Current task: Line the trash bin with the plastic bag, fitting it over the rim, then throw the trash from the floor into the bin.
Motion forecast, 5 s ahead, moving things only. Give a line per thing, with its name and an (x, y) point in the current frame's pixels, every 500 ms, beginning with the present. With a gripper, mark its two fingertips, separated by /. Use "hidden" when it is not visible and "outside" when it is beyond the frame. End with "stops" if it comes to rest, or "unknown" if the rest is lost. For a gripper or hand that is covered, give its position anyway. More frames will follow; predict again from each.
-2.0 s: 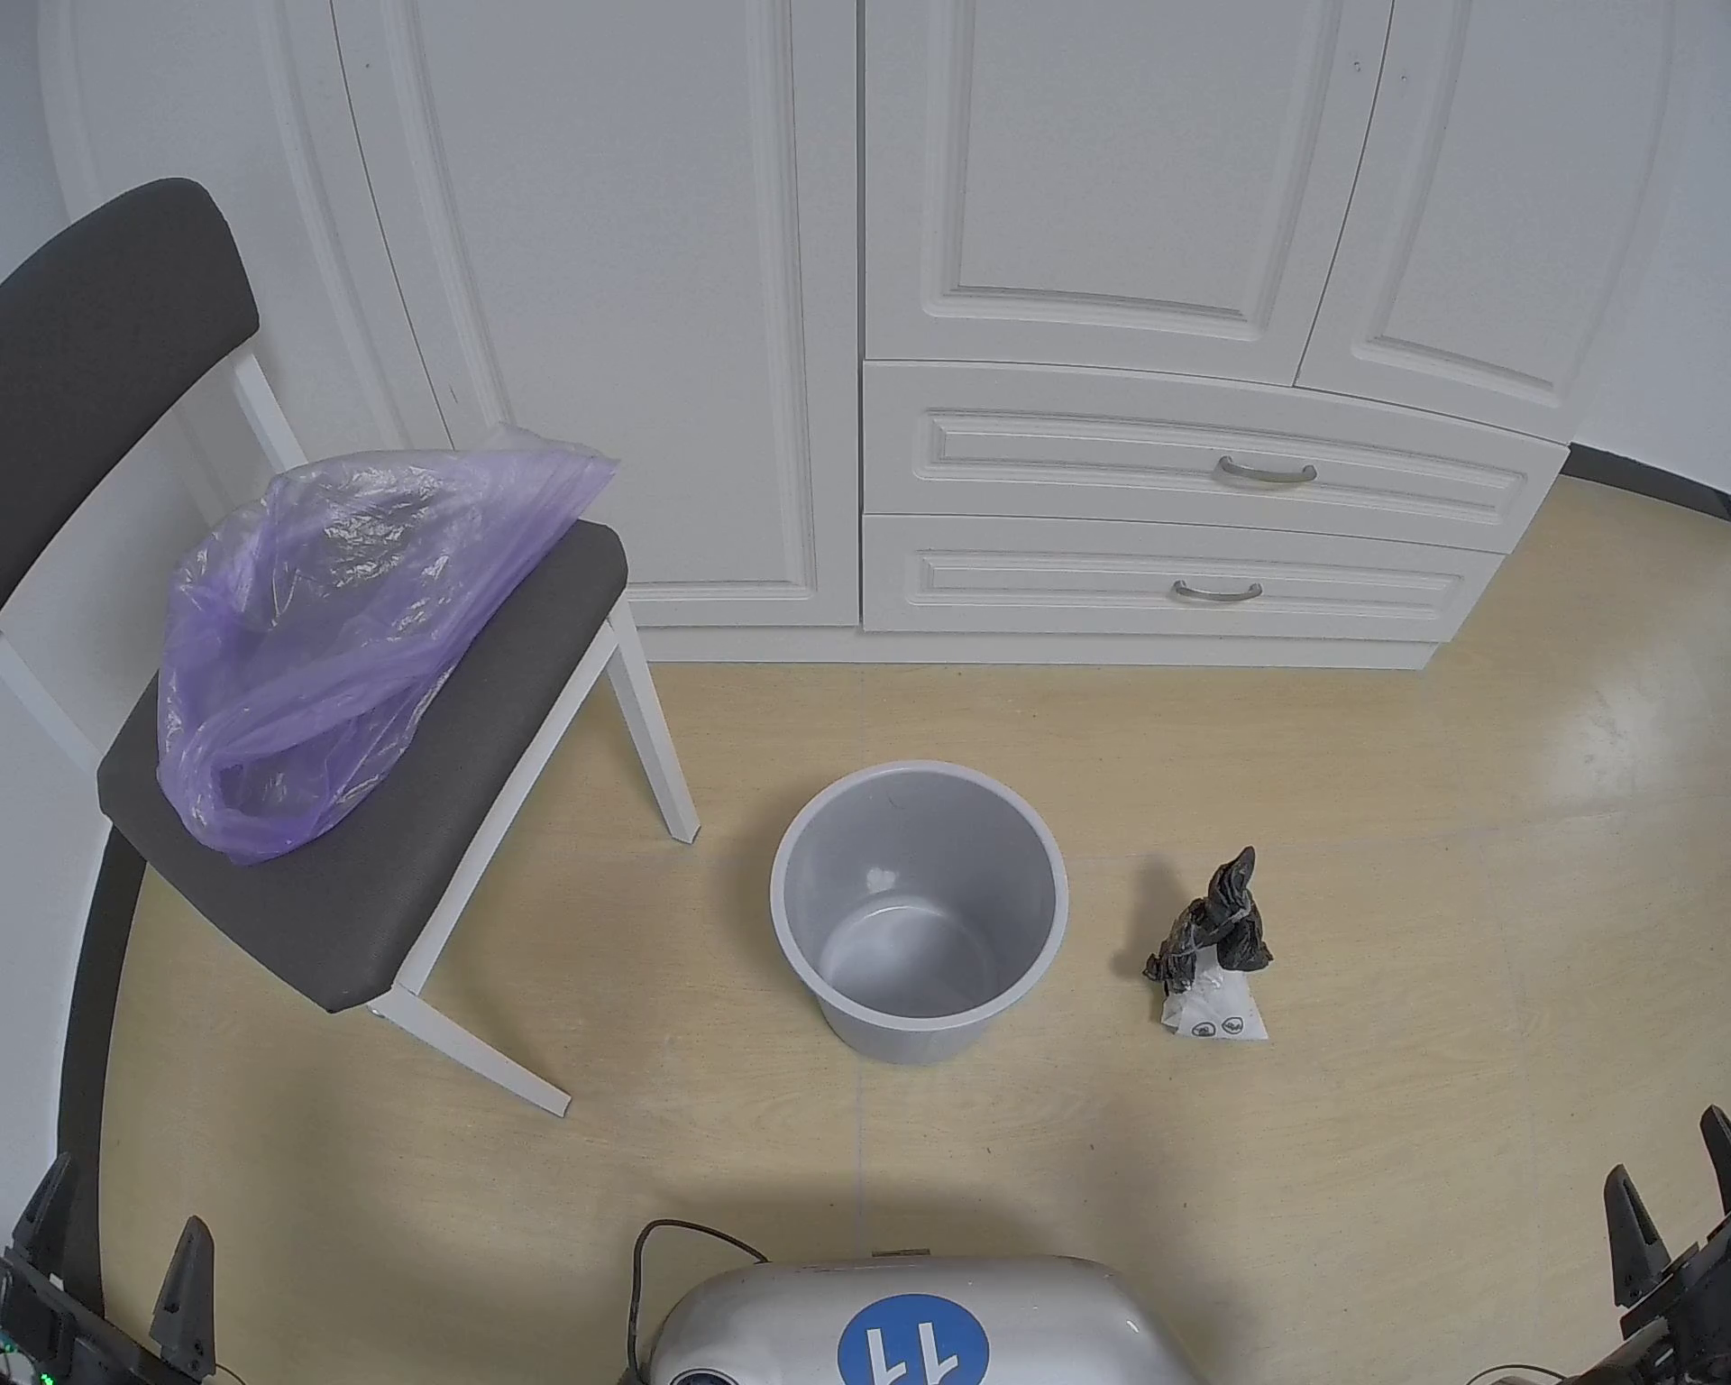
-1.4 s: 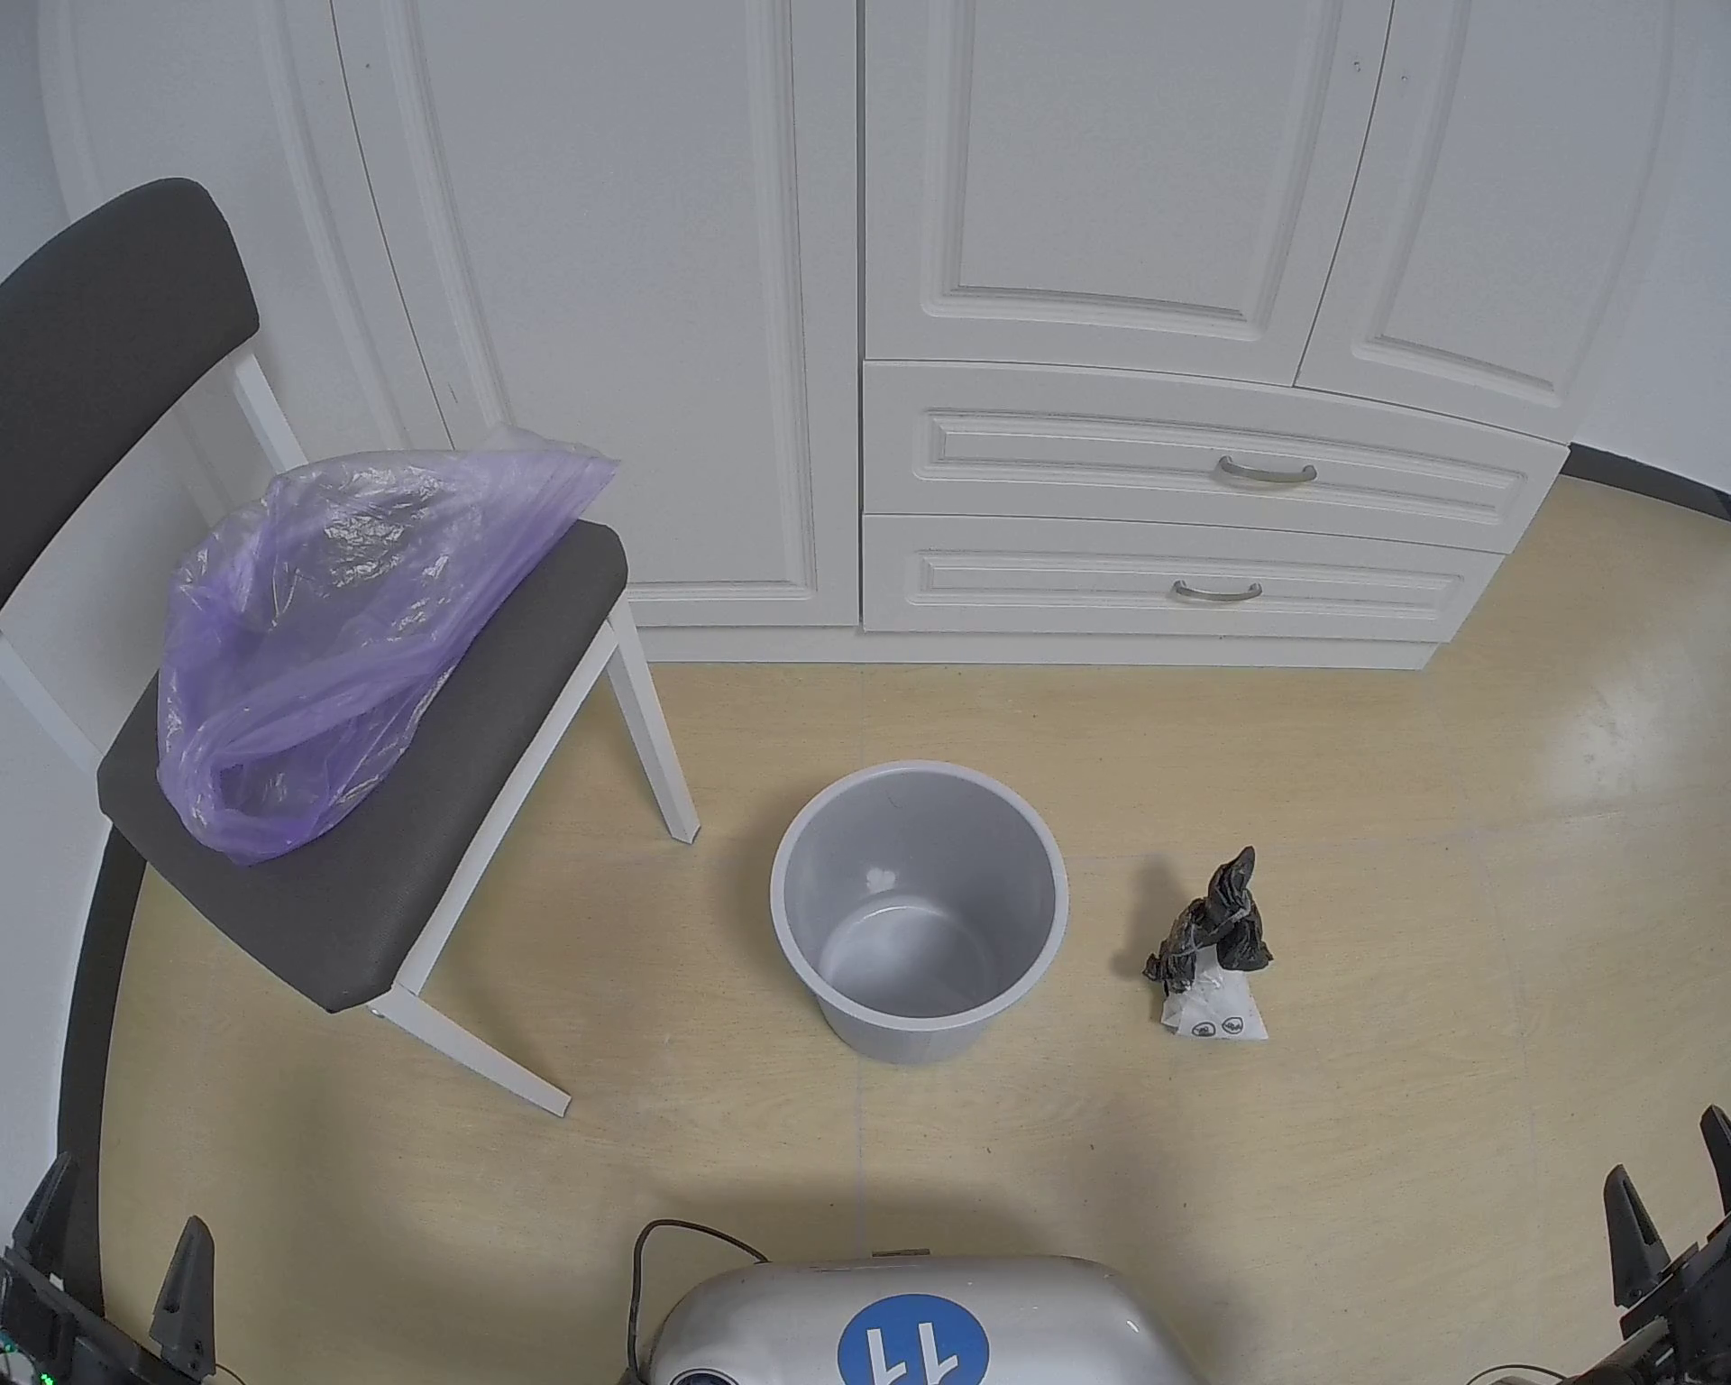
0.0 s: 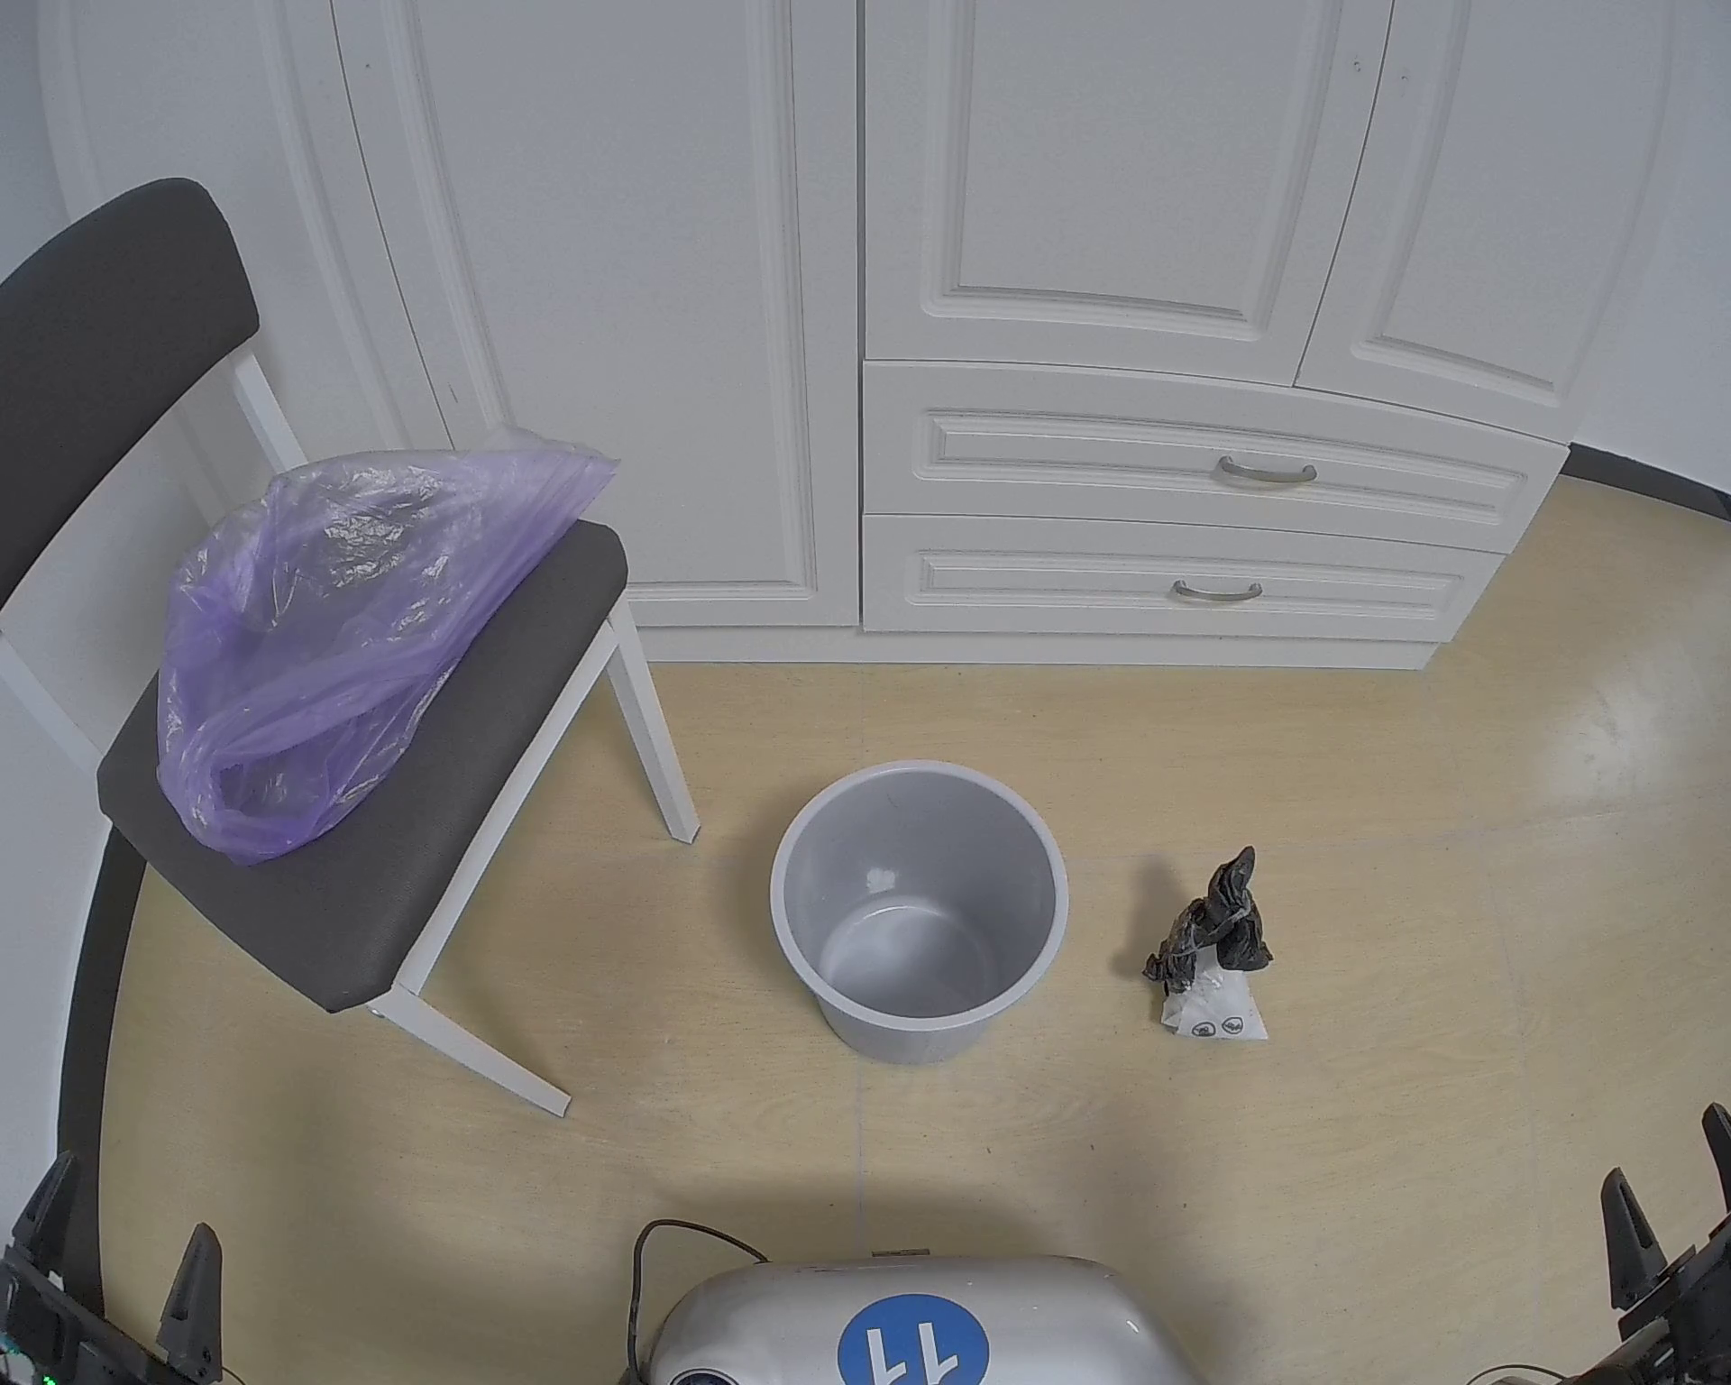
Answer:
robot's left gripper: (77, 1163)/(206, 1232) (62, 1153)/(184, 1212) outside/(19, 1047) (7, 756)/(142, 826) (160, 665)/(286, 772) (200, 660)/(311, 769) (209, 680)/(316, 783) (197, 679)/(302, 783) (241, 712)/(263, 733) (257, 665)/(263, 669) (210, 649)/(217, 652)
robot's right gripper: (1611, 1178)/(1705, 1116) (1666, 1130)/(1729, 1086) (1706, 1057)/outside (1679, 863)/outside (1664, 846)/outside (1657, 865)/outside (1652, 878)/outside (1644, 899)/outside (1638, 916)/outside (1683, 878)/outside outside

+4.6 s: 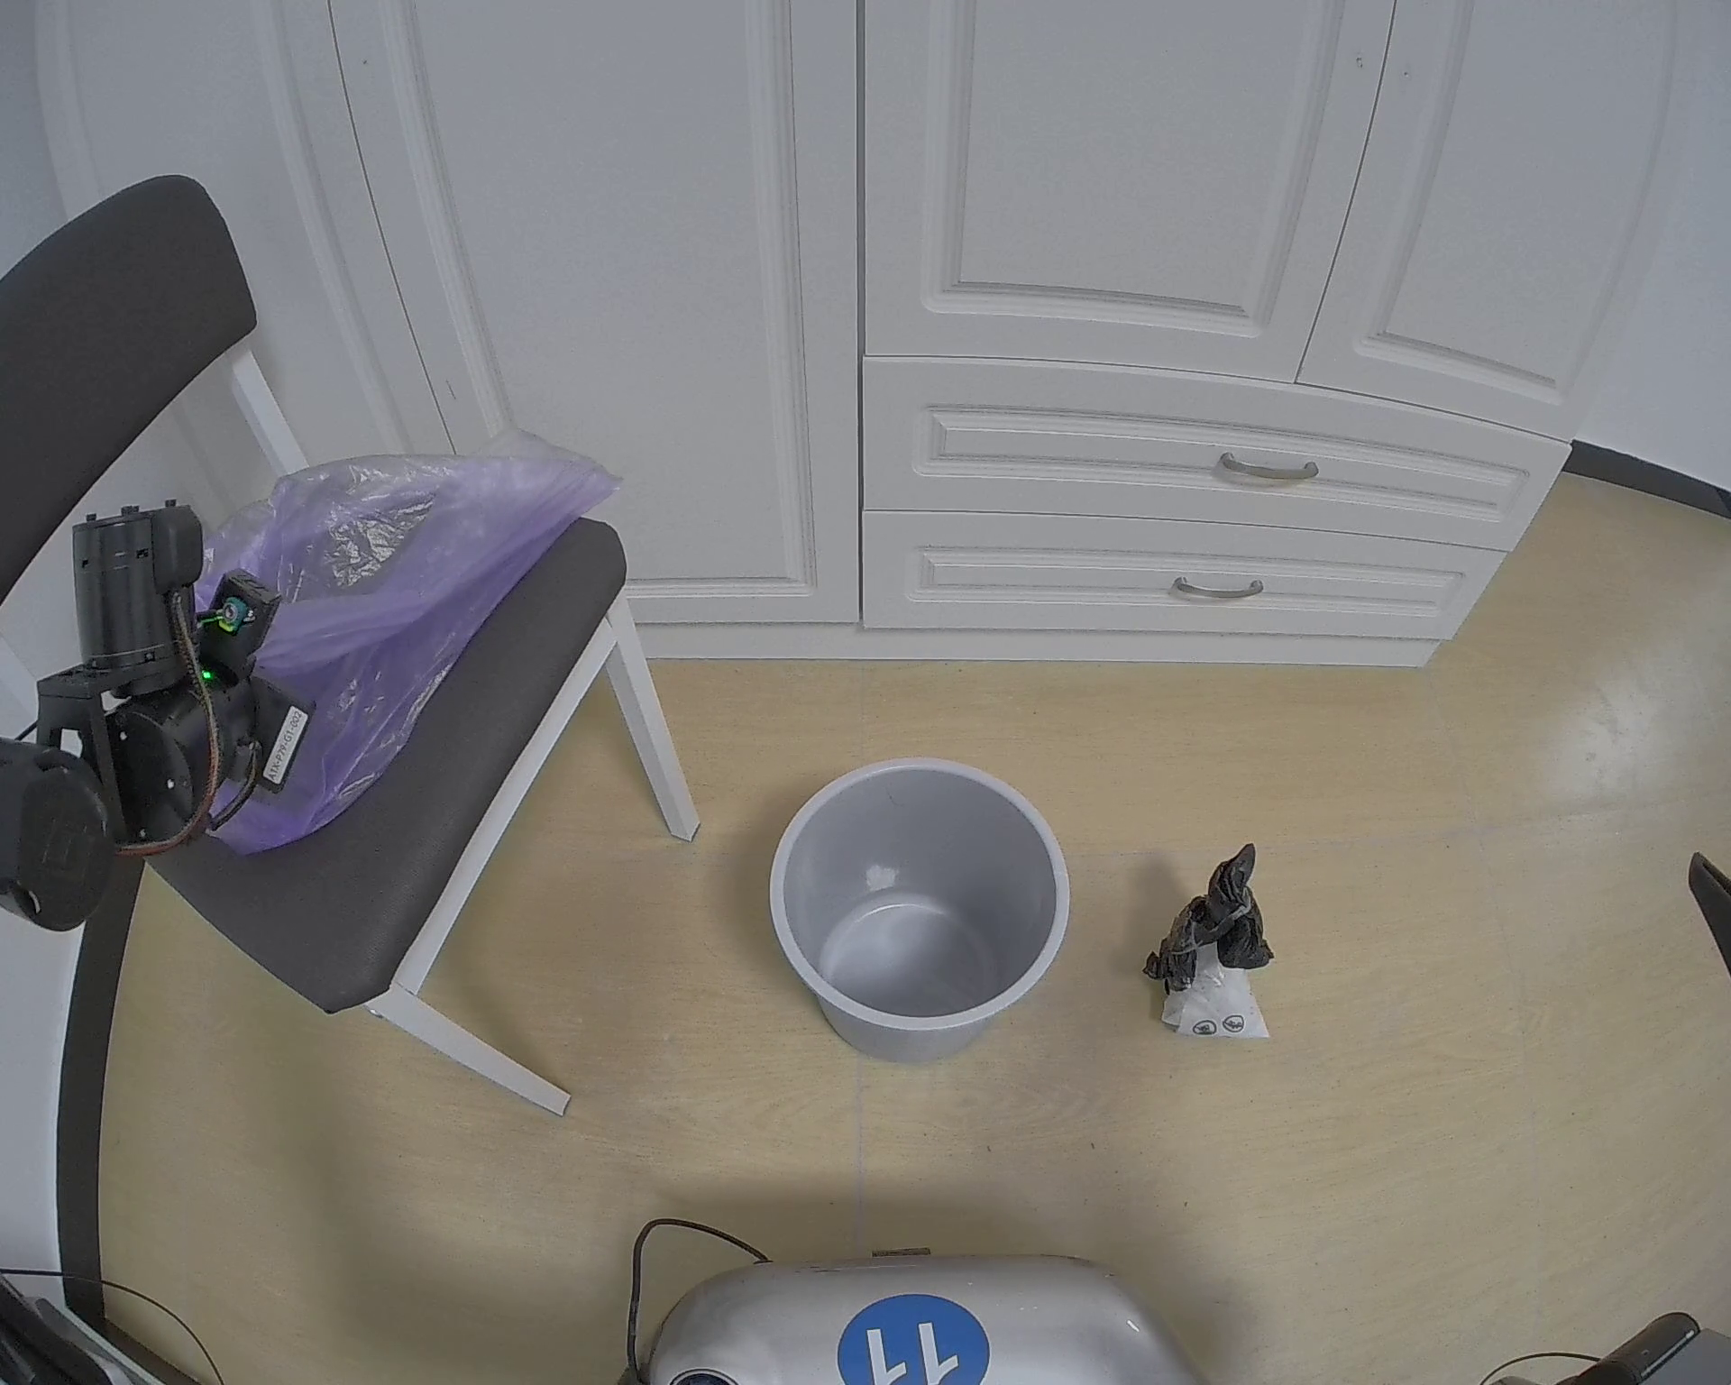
purple plastic bag: (368, 628) (362, 649) (447, 717) (550, 788) (631, 801) (640, 720) (649, 638) (554, 619) (460, 601) (487, 620) (575, 549)
robot's left gripper: (246, 663)/(253, 667) (206, 652)/(214, 655) (273, 645)/(281, 646) (412, 460)/(420, 455) (503, 337)/(512, 329) (492, 259)/(500, 250) (415, 154)/(422, 143) (317, 66)/(322, 55) (298, 32)/(303, 20) (329, 45)/(335, 33) (327, 45)/(334, 33)
robot's right gripper: (1697, 864)/outside outside (1681, 704)/outside (1350, 812)/(1470, 746) (1103, 1157)/(1254, 1028) (1066, 1282)/(1207, 1139) (861, 1189)/(1026, 1091) (736, 1197)/(887, 1153) (660, 1219)/(814, 1179) (633, 1039)/(800, 1036) (848, 755)/(991, 794)

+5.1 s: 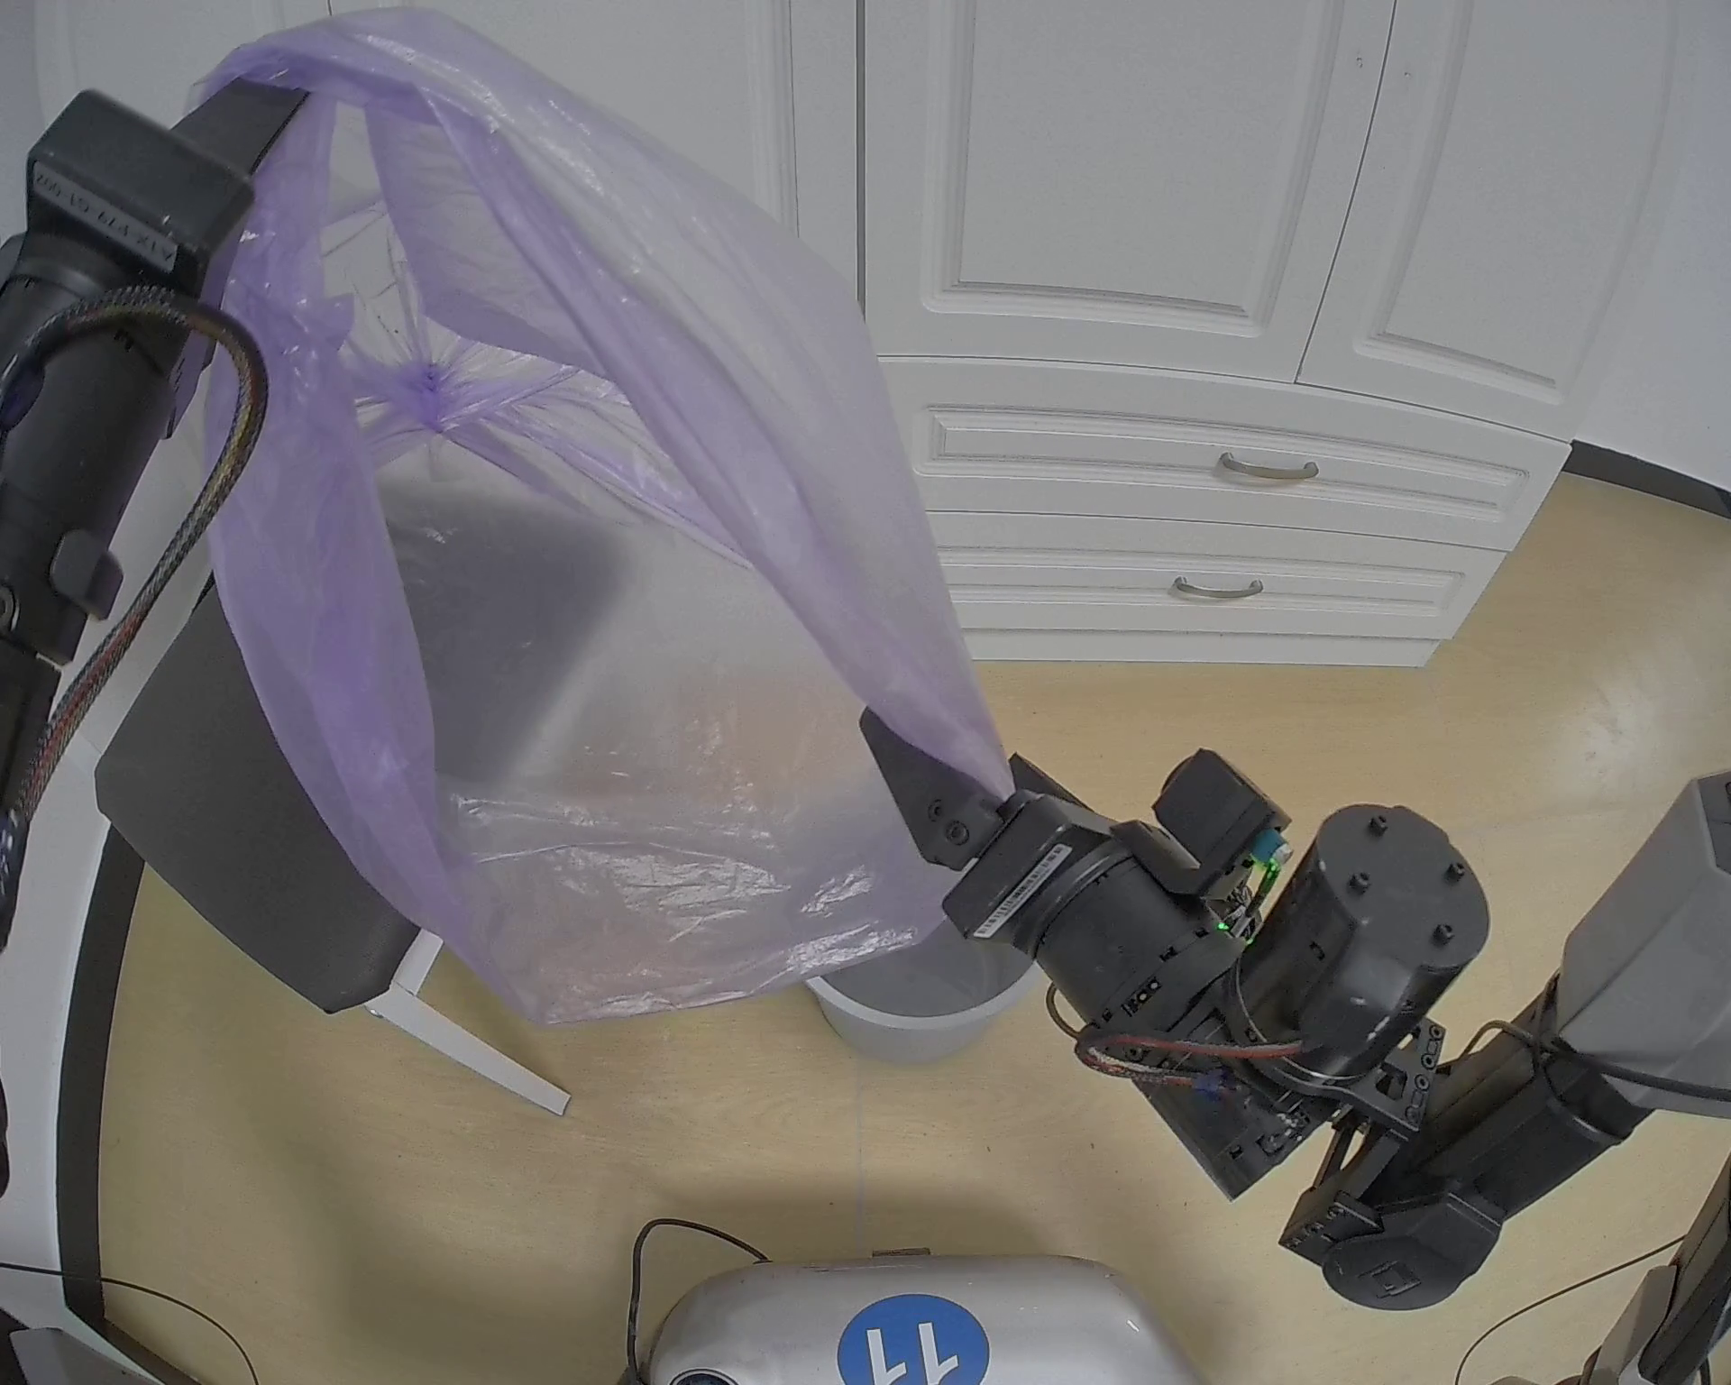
purple plastic bag: (595, 530) (579, 552) (552, 544) (525, 536) (536, 525) (525, 541) (530, 552) (714, 563) (936, 747) (1075, 872) (1085, 875)
robot's left gripper: (326, 45)/(333, 33) (304, 25)/(311, 13) (304, 17)/(311, 4) (296, 8)/outside (310, 7)/outside (333, 14)/(340, 2) (350, 14)/(357, 2) (475, 165)/(485, 155) (623, 505)/(634, 505) (693, 716)/(703, 718) (682, 727)/(692, 729)
robot's right gripper: (873, 716)/(1007, 768) (738, 939)/(878, 961) (757, 871)/(897, 910) (797, 820)/(933, 866) (780, 816)/(917, 862) (759, 838)/(901, 878) (793, 892)/(825, 898) (1011, 731)/(1018, 732) (1262, 811)/(1268, 810) (1420, 870)/(1426, 866) (1430, 931)/(1436, 926)

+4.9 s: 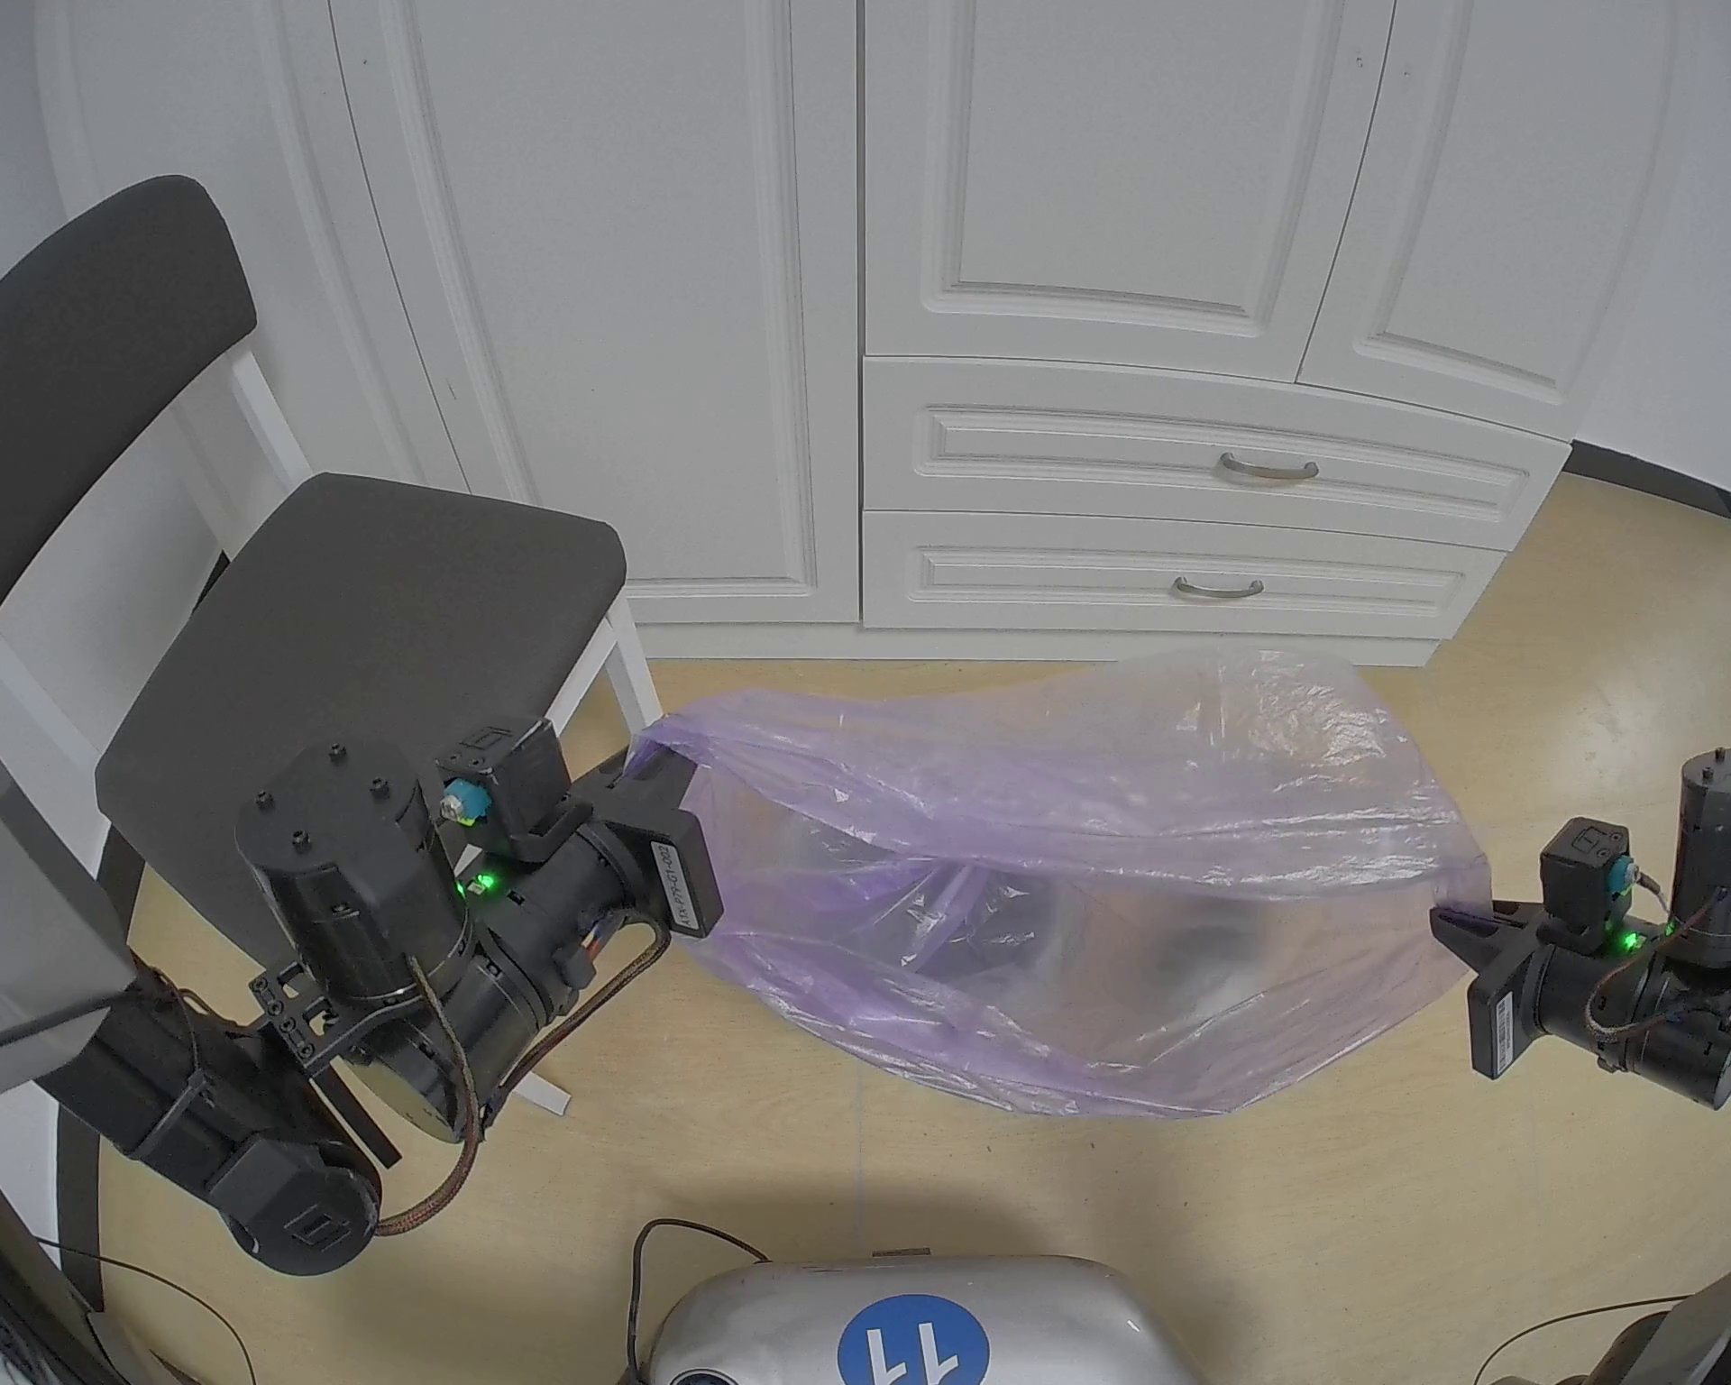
purple plastic bag: (1093, 876) (1055, 868) (1009, 866) (1019, 855) (1005, 839) (1001, 803) (989, 836) (1001, 829) (1000, 797) (993, 829) (983, 837)
robot's left gripper: (685, 731)/(695, 733) (679, 723)/(689, 724) (694, 671)/(704, 672) (694, 685)/(704, 685) (710, 664)/(718, 663) (740, 670)/(748, 669) (868, 712)/(877, 713) (829, 668)/(837, 667) (793, 671)/(800, 669) (809, 735)/(816, 733) (775, 740)/(781, 738)
robot's right gripper: (1435, 921)/(1441, 916) (1419, 954)/(1425, 949) (1384, 972)/(1389, 966) (1351, 971)/(1357, 966) (1334, 900)/(1339, 894) (1264, 818)/(1270, 814) (1144, 802)/(1151, 798) (1215, 795)/(1221, 792) (1188, 757)/(1194, 754) (1182, 782)/(1188, 779) (1177, 809)/(1183, 807)

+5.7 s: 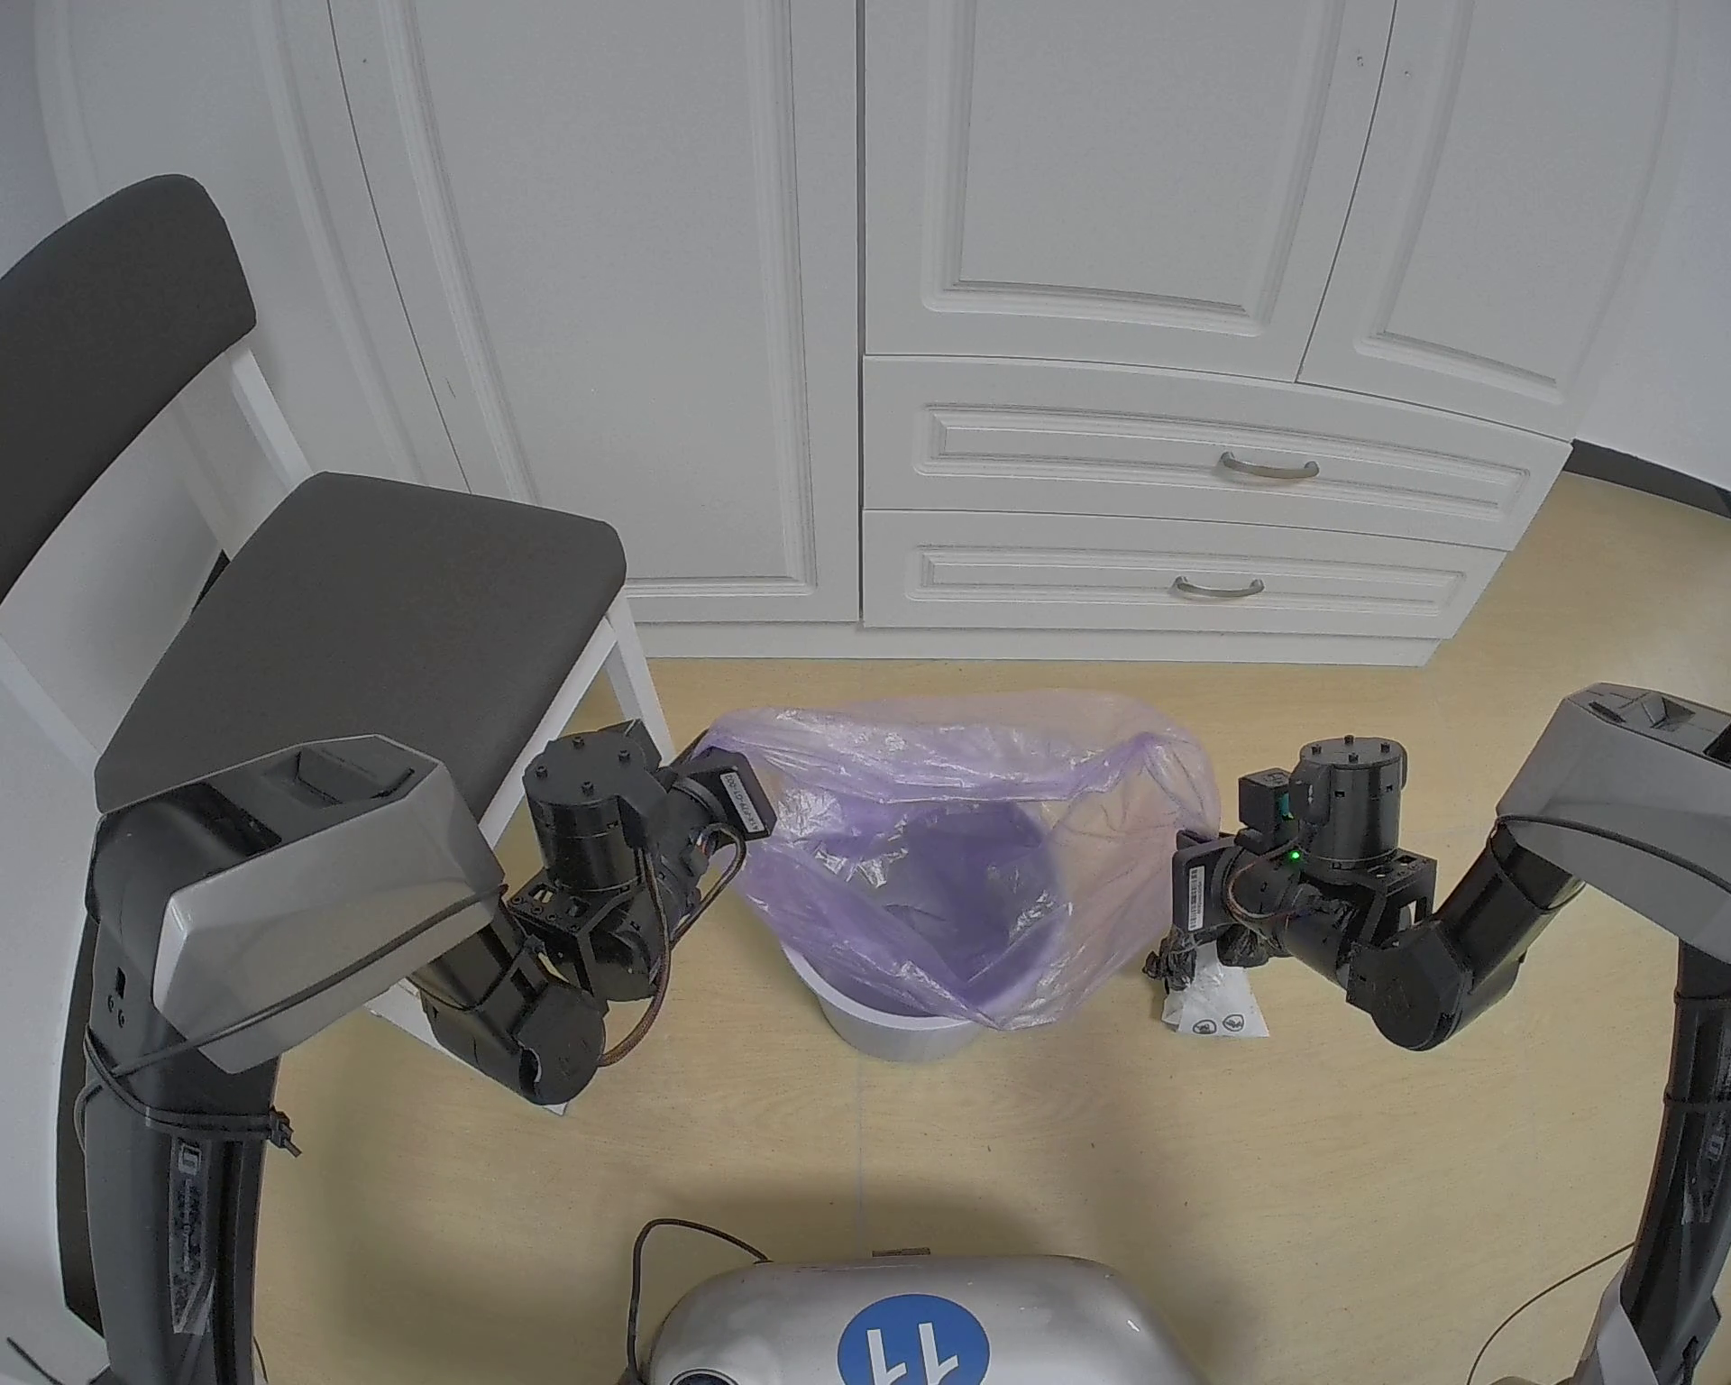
purple plastic bag: (968, 847) (973, 854) (974, 856) (976, 858) (984, 860) (990, 866) (971, 874) (956, 878) stops
robot's left gripper: (718, 734)/(725, 733) (715, 731)/(721, 729) (712, 731)/(718, 729) (712, 731)/(719, 730) (728, 738)/(735, 737) (750, 749)/(757, 747) (784, 742)/(791, 741) (822, 733)/(829, 732) (872, 733)/(879, 732) (878, 754)/(884, 752) (878, 752)/(883, 748)
robot's right gripper: (1184, 840)/(1189, 839) (1137, 879)/(1243, 840) (1146, 858)/(1253, 823) (1182, 844)/(1209, 836) (1203, 830)/(1208, 828) (1203, 802)/(1210, 799) (1129, 813)/(1136, 809) (1074, 846)/(1080, 842) (1033, 870)/(1039, 866) (1001, 844)/(1007, 842) (1014, 727)/(1020, 730)

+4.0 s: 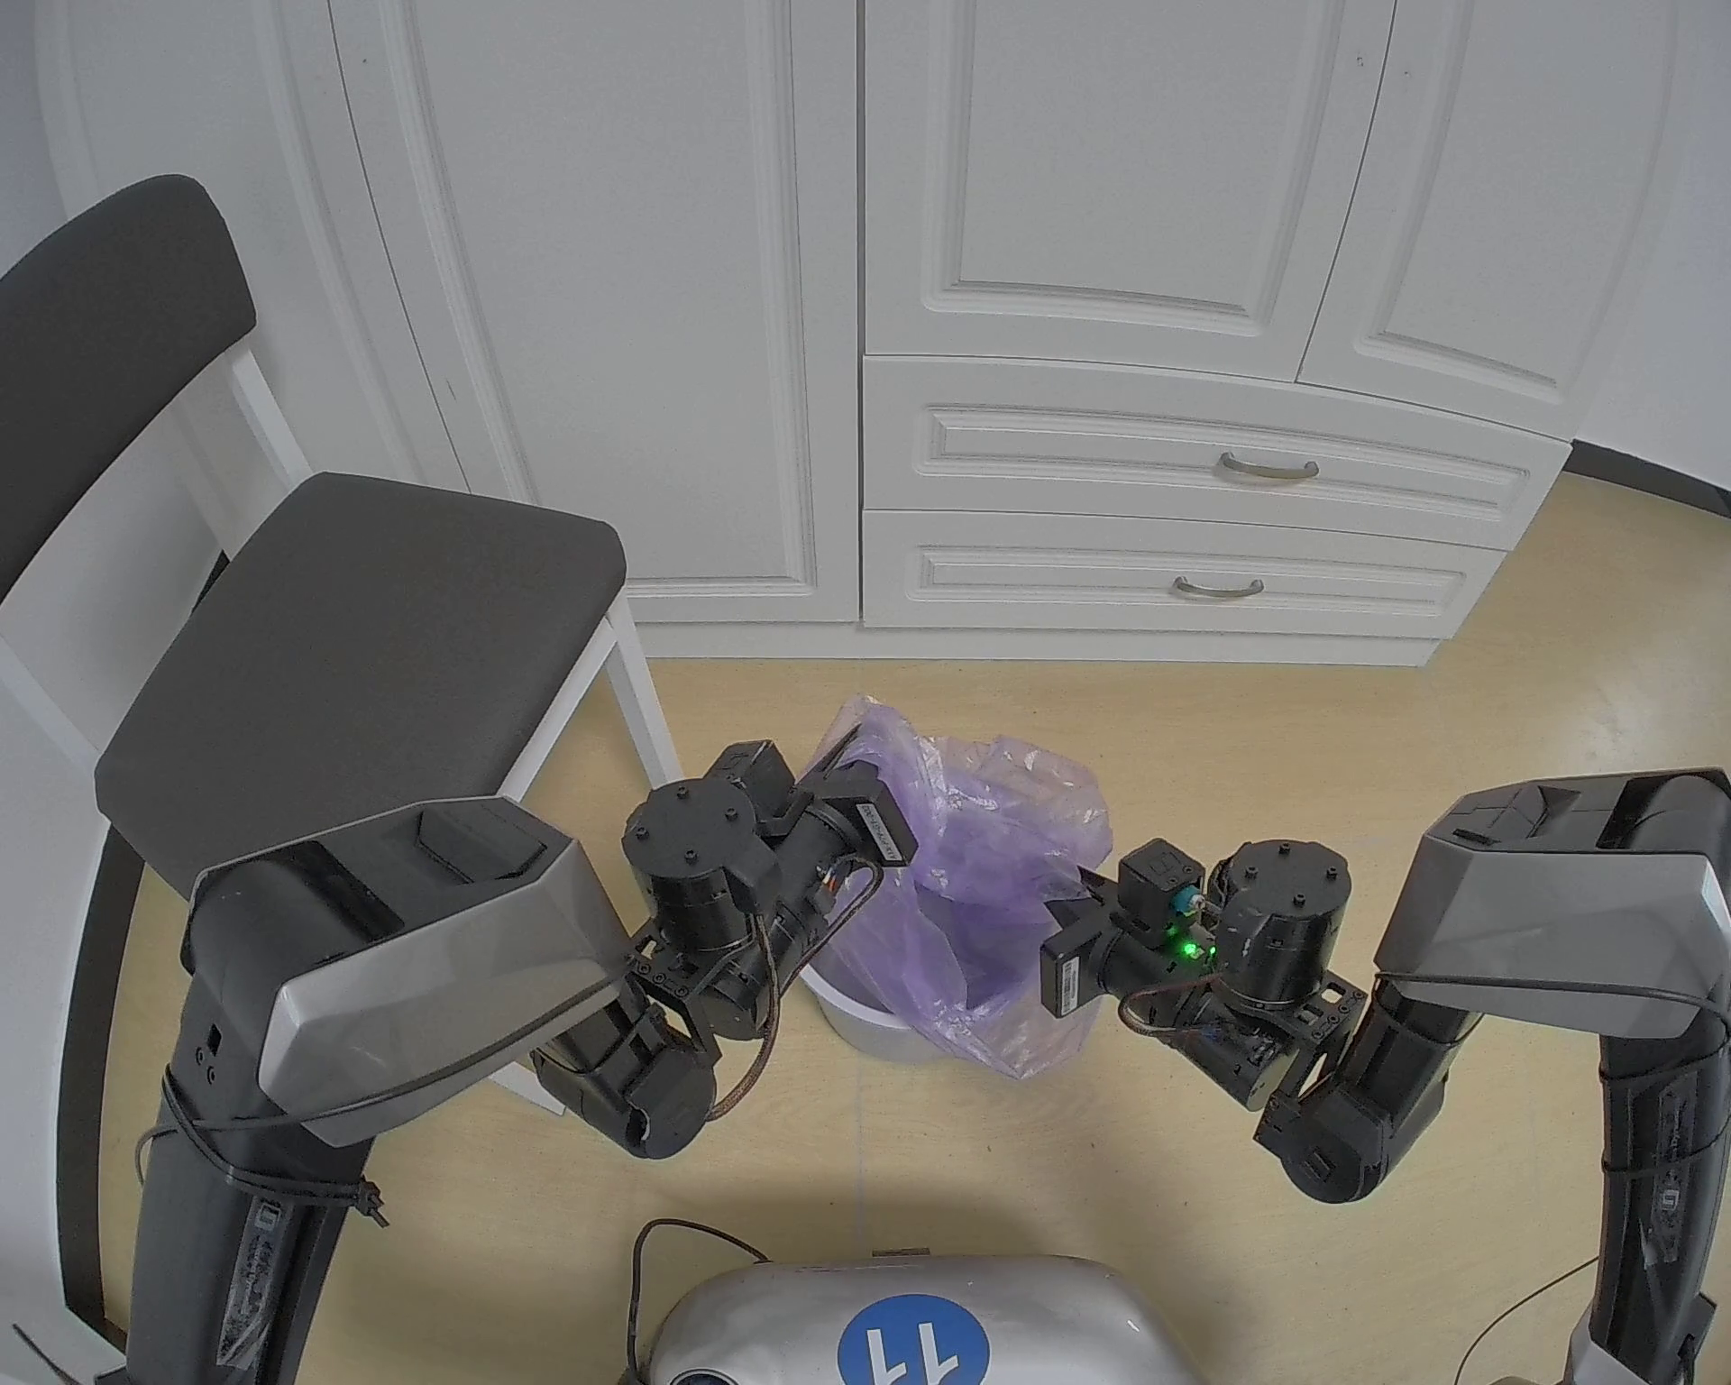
purple plastic bag: (952, 882) (952, 883) (951, 886) (944, 894) (938, 903) (936, 914) (936, 917) (936, 909) (937, 913) (933, 934) (932, 947)
robot's left gripper: (872, 733)/(879, 732) (878, 754)/(884, 752) (878, 752)/(883, 748) (841, 761)/(846, 756) (845, 777)/(850, 772) (838, 823)/(842, 818) (818, 821)/(823, 816) (775, 859)/(781, 856) (735, 860)/(741, 858) (728, 923)/(734, 922) (714, 934)/(721, 934)
robot's right gripper: (1033, 870)/(1039, 866) (1001, 844)/(1007, 842) (1014, 727)/(1020, 730) (1023, 734)/(1028, 737) (935, 783)/(940, 787) (930, 809)/(936, 812) (960, 792)/(965, 796) (1030, 784)/(1036, 786) (1059, 806)/(1066, 806) (1117, 900)/(1123, 898) (1156, 939)/(1162, 937)

